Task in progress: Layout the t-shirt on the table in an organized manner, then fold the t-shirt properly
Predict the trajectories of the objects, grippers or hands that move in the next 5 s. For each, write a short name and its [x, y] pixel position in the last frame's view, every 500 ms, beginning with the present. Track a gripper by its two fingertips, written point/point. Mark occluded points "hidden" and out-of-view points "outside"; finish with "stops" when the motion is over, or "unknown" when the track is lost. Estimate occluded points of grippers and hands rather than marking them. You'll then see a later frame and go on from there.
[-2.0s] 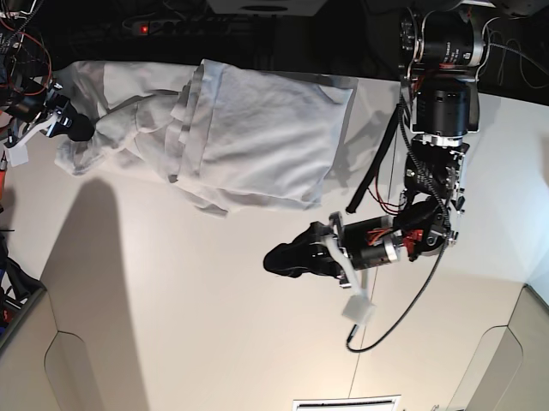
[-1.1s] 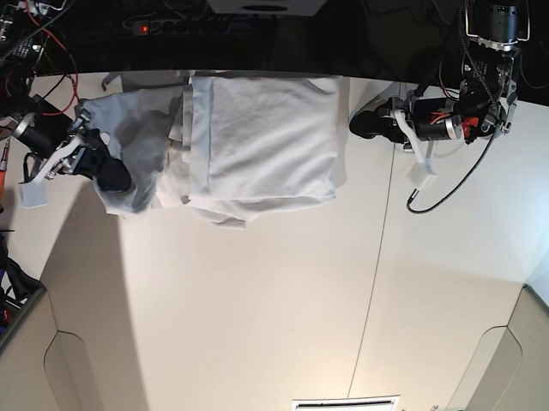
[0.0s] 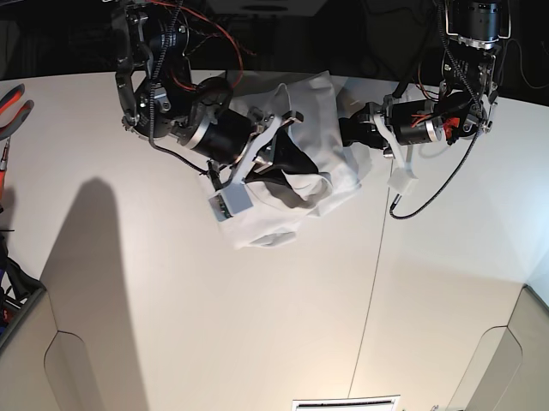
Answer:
white t-shirt: [279, 163] [285, 164] [290, 164] [293, 164] [289, 166] [283, 167] stops
robot's left gripper: [331, 125]/[330, 125] [331, 125]/[330, 125] [331, 125]/[330, 125] [329, 127]/[329, 127] [329, 127]/[329, 127] [339, 132]/[339, 132] [388, 160]/[388, 160] [398, 165]/[397, 165] [398, 177]/[398, 177] [422, 255]/[421, 255] [257, 217]/[257, 216]
robot's right gripper: [309, 182]/[307, 183] [335, 183]/[333, 185] [377, 161]/[368, 169] [369, 154]/[350, 172] [357, 169]/[337, 189] [354, 173]/[336, 195] [359, 172]/[340, 194] [359, 199]/[340, 223] [368, 219]/[353, 238] [199, 286]/[198, 286] [200, 222]/[200, 222]

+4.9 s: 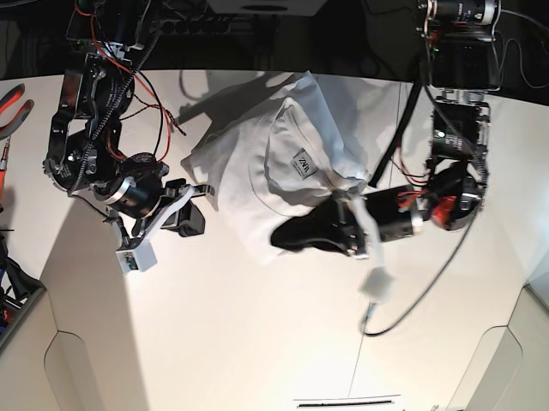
white t-shirt: [281, 168] [281, 168] [283, 166] [287, 168] [291, 170] [294, 174] stops
robot's left gripper: [282, 233]/[281, 233] [276, 206]/[275, 206] [282, 191]/[281, 191] [293, 197]/[292, 197] [294, 198]/[294, 198] [302, 244]/[302, 244] [279, 212]/[279, 212] [288, 148]/[287, 148] [304, 134]/[304, 134] [290, 164]/[290, 164] [289, 199]/[289, 199]
robot's right gripper: [198, 230]/[197, 230] [206, 215]/[206, 215] [225, 219]/[225, 219] [244, 205]/[244, 205] [232, 172]/[232, 172] [222, 198]/[222, 198] [226, 250]/[226, 250] [258, 243]/[258, 243] [255, 234]/[254, 234] [248, 247]/[247, 247] [276, 277]/[276, 277]

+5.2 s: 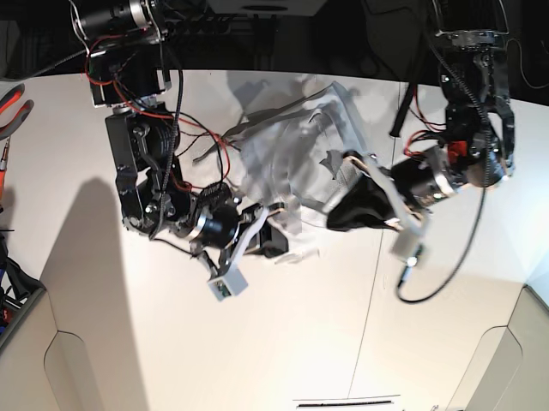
white t-shirt: [296, 174] [296, 174] [296, 174] [296, 174] [284, 179] [217, 205] [151, 232] [118, 214] [106, 193] stops
robot's left gripper: [336, 221]/[335, 220] [419, 237]/[418, 237] [419, 237]/[419, 236] [419, 232]/[418, 232] [419, 231]/[418, 231] [418, 232]/[418, 231] [417, 234]/[416, 234] stops
robot's right gripper: [280, 250]/[280, 250] [287, 227]/[287, 227] [299, 196]/[299, 196] [286, 205]/[286, 205] [267, 185]/[267, 185] [161, 232]/[160, 232] [111, 221]/[111, 221] [84, 198]/[84, 198] [115, 276]/[114, 276] [92, 239]/[92, 239] [96, 190]/[96, 190]

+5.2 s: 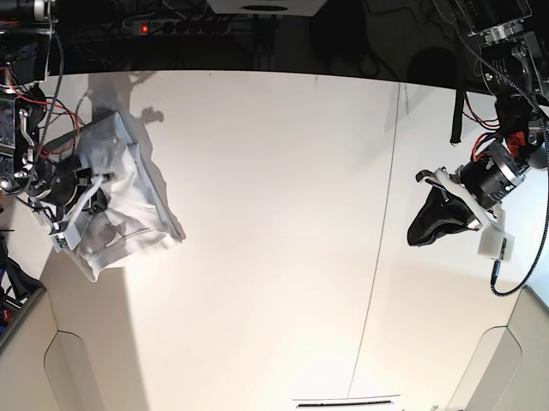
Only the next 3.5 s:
white t-shirt: [106, 195] [114, 208] [127, 208] stops
robot's left gripper: [415, 236]/[414, 236] [415, 236]/[414, 236] [415, 243]/[414, 243] [424, 213]/[424, 213] [445, 71]/[445, 70] outside outside [344, 10]/[343, 10]
robot's right gripper: [101, 184]/[100, 184] [132, 199]/[132, 199] [129, 258]/[129, 258] [93, 222]/[93, 222] [101, 93]/[101, 93] outside outside [197, 26]/[197, 26]

